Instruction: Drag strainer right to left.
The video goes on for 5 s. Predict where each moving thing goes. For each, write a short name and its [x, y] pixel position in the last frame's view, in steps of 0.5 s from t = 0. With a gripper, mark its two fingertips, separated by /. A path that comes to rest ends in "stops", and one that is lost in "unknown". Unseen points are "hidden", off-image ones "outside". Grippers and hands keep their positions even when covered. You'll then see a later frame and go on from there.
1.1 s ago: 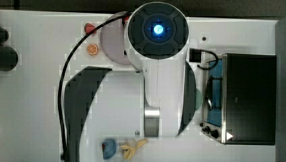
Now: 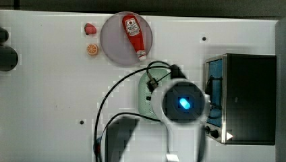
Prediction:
green oval strainer: [157, 97] [157, 97] [157, 97] [156, 96] [148, 94] [133, 96] [118, 99] [104, 95] [89, 92] [71, 93] [57, 95]
gripper: [170, 112]/[154, 89] [156, 117]/[148, 97] [152, 102]/[148, 83] [147, 107]/[145, 89] [133, 104]/[131, 86] [120, 111]/[118, 93] [105, 108]/[104, 90] [92, 106]/[92, 88] [75, 102]/[74, 84] [58, 100]/[59, 82] [47, 105]/[49, 87]

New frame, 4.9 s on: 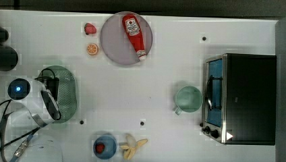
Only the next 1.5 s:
gripper: [49, 105]/[51, 87] [48, 112]/[47, 93] [51, 100]/[43, 76] [142, 86]/[124, 54]

